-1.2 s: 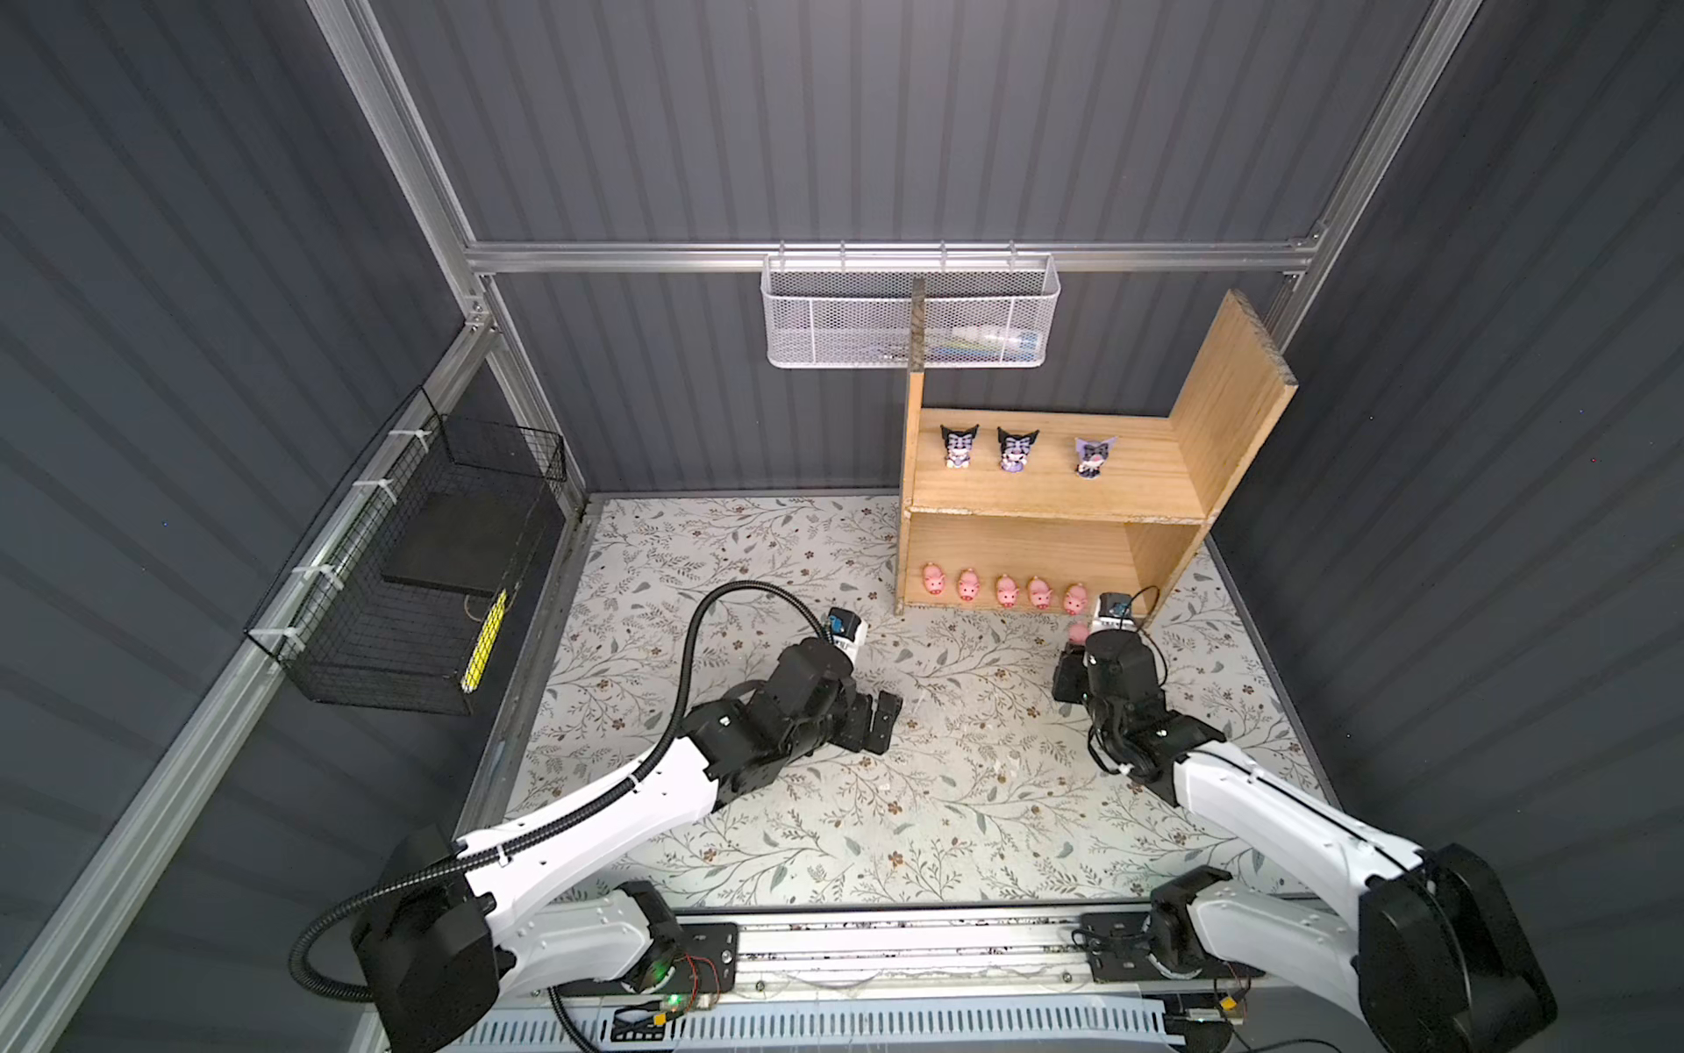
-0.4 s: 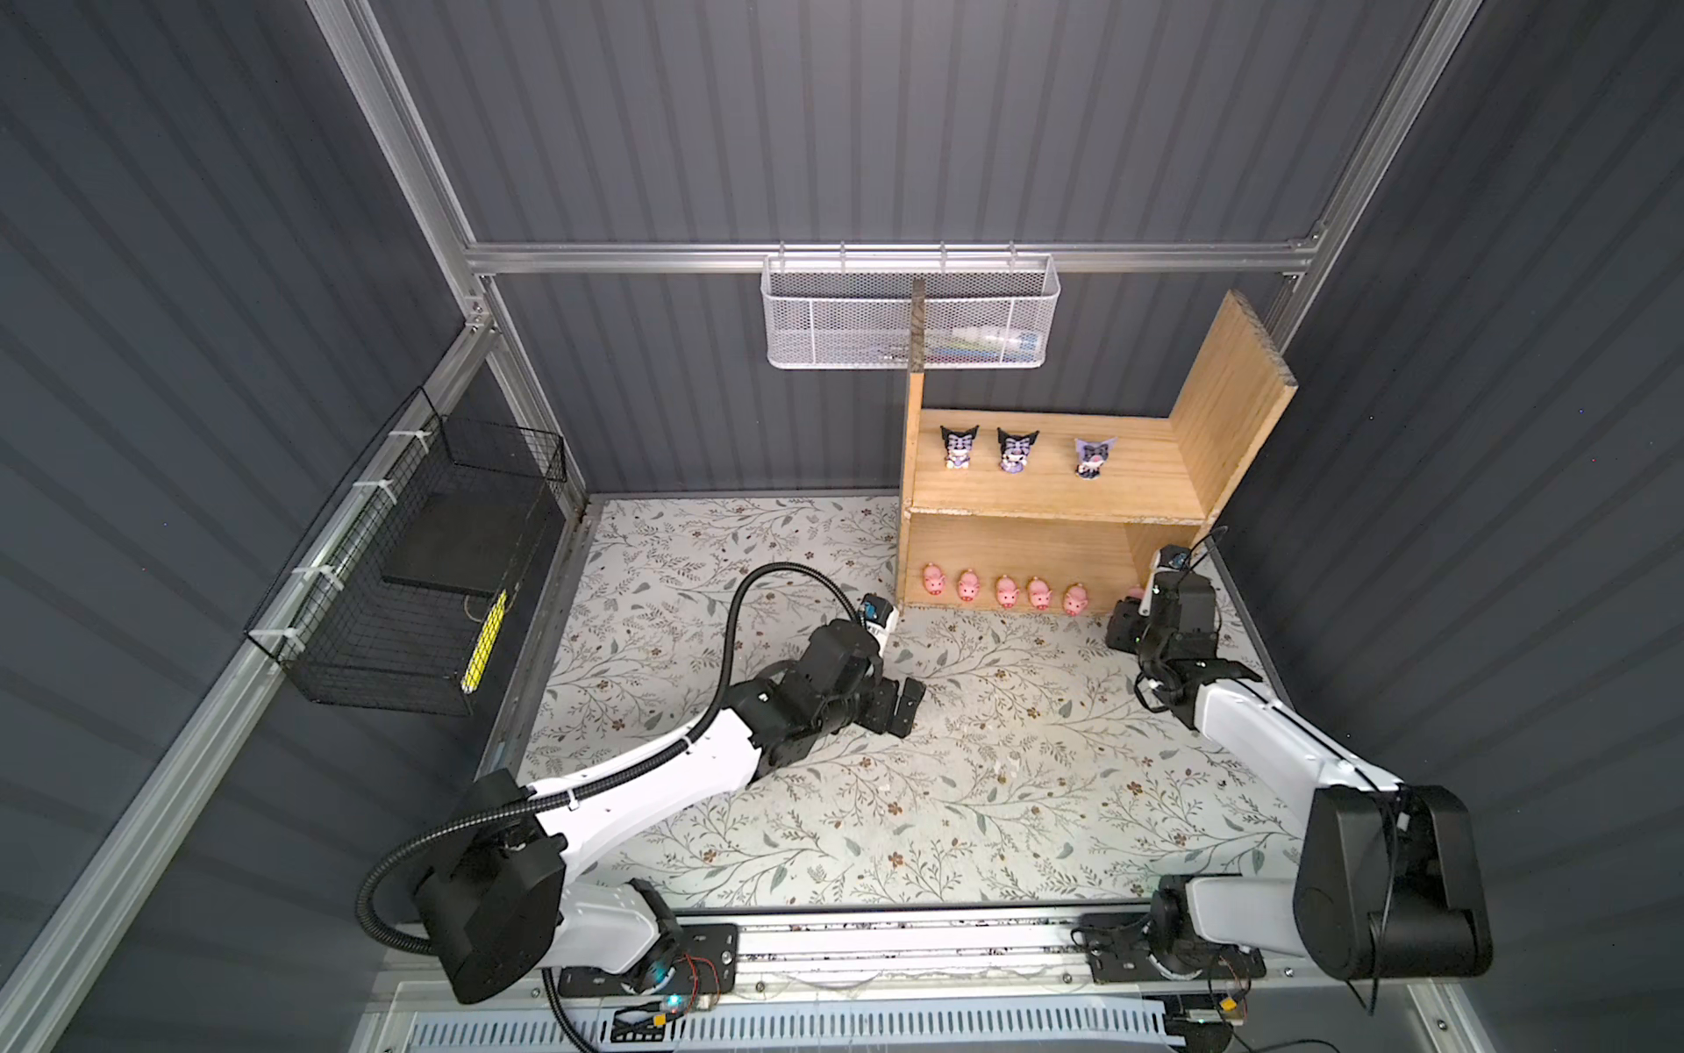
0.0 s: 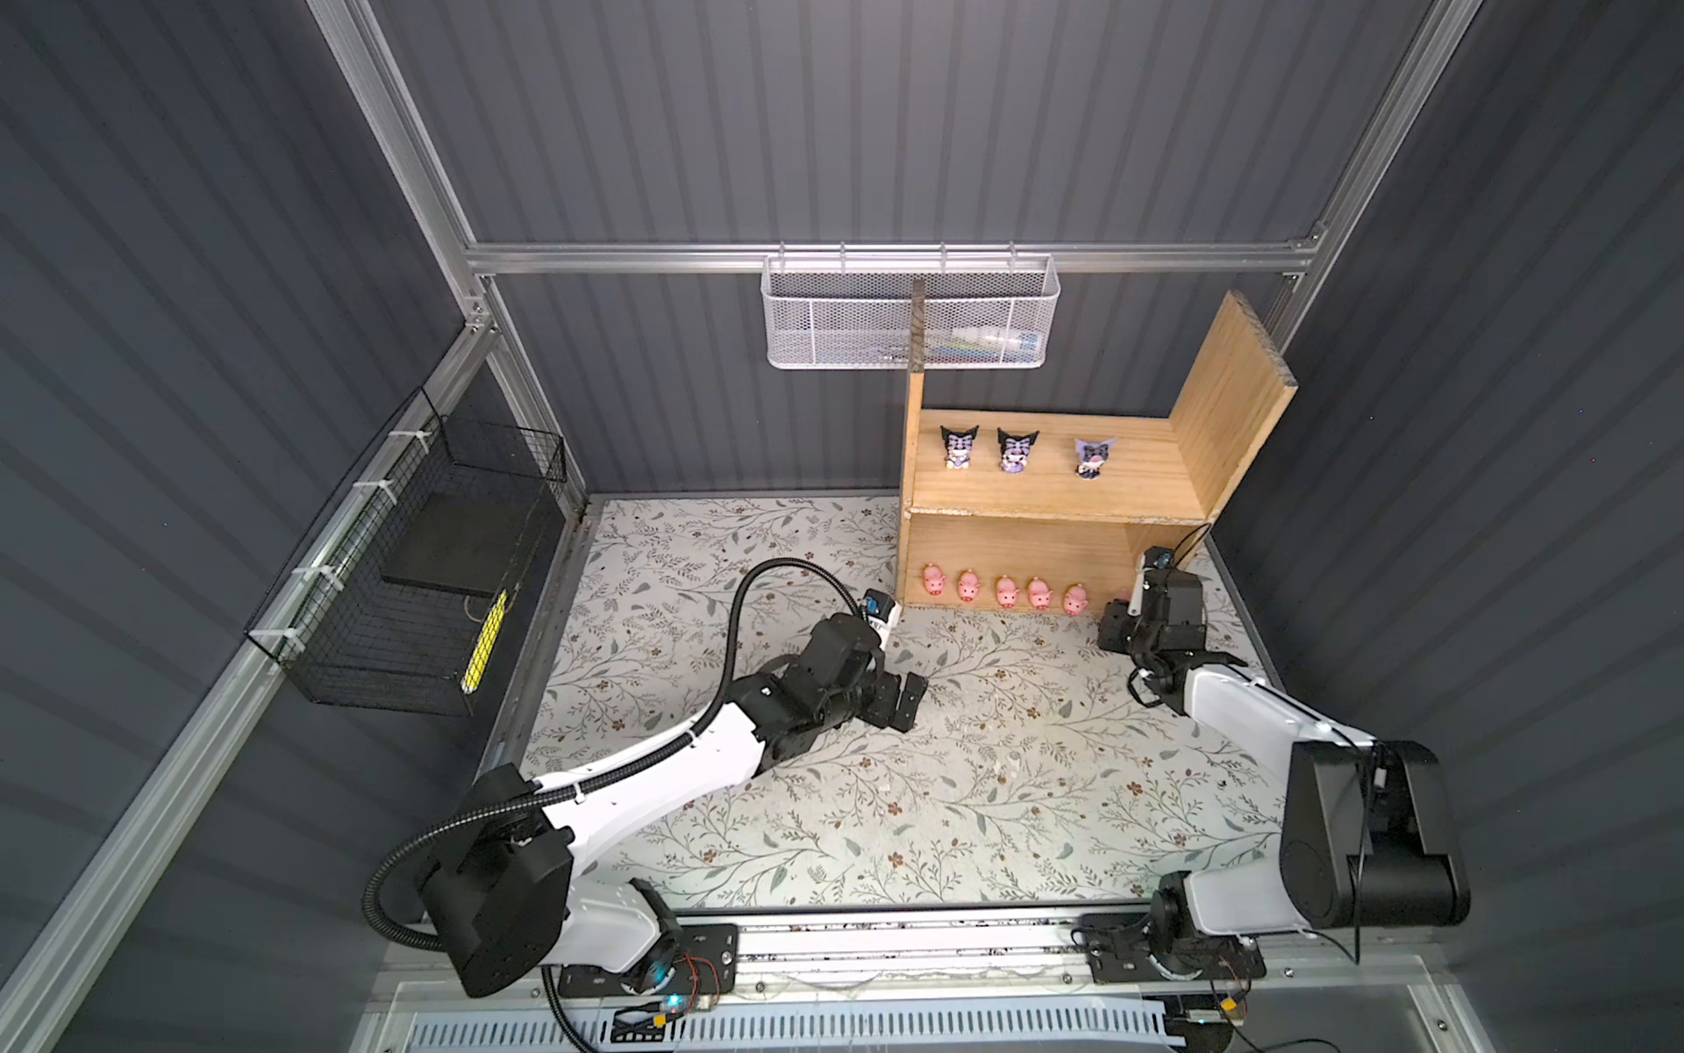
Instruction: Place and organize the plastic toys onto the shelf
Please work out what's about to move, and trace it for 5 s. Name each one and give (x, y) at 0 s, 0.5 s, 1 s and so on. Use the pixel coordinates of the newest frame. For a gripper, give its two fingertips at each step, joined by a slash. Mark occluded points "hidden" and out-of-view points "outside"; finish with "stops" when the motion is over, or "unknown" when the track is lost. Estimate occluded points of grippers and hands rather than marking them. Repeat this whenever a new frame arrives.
robot's left gripper: (862, 657)/(923, 683) (856, 653)/(918, 678) (854, 652)/(916, 676) (852, 651)/(914, 674) (849, 647)/(912, 670) (838, 652)/(901, 676) (778, 668)/(847, 685) (677, 693)/(754, 691) (642, 697)/(718, 686) (609, 694)/(678, 672) (647, 658)/(714, 651)
robot's right gripper: (1112, 613)/(1128, 616) (1107, 609)/(1122, 611) (1107, 603)/(1124, 605) (1103, 603)/(1126, 606) (1099, 600)/(1134, 606) (1106, 604)/(1151, 612) (1054, 622)/(1111, 623) (1037, 662)/(1102, 652) (1119, 643)/(1194, 659) (1110, 640)/(1181, 655) (1096, 626)/(1167, 635)

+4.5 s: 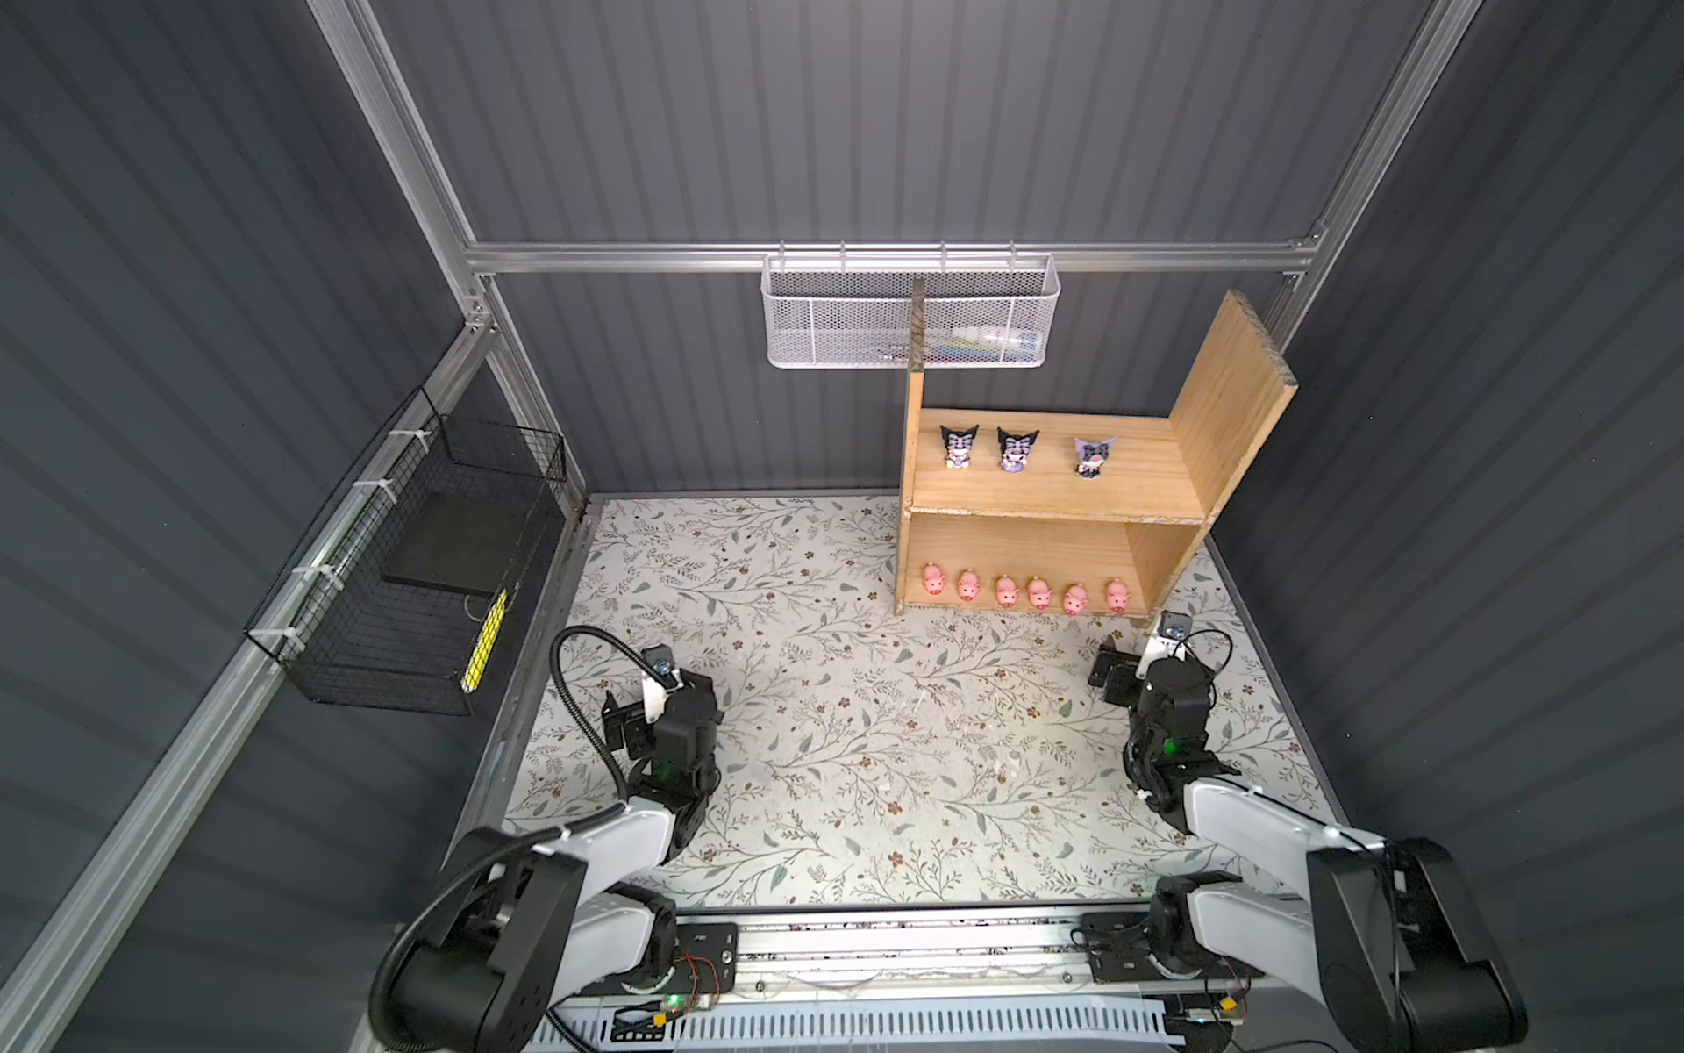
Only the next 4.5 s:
robot's left gripper: (611, 694)/(680, 673) (650, 656)/(716, 650) (656, 647)/(720, 646) stops
robot's right gripper: (1108, 639)/(1179, 654) (1096, 626)/(1166, 635) (1101, 621)/(1171, 630) (1096, 621)/(1163, 627) stops

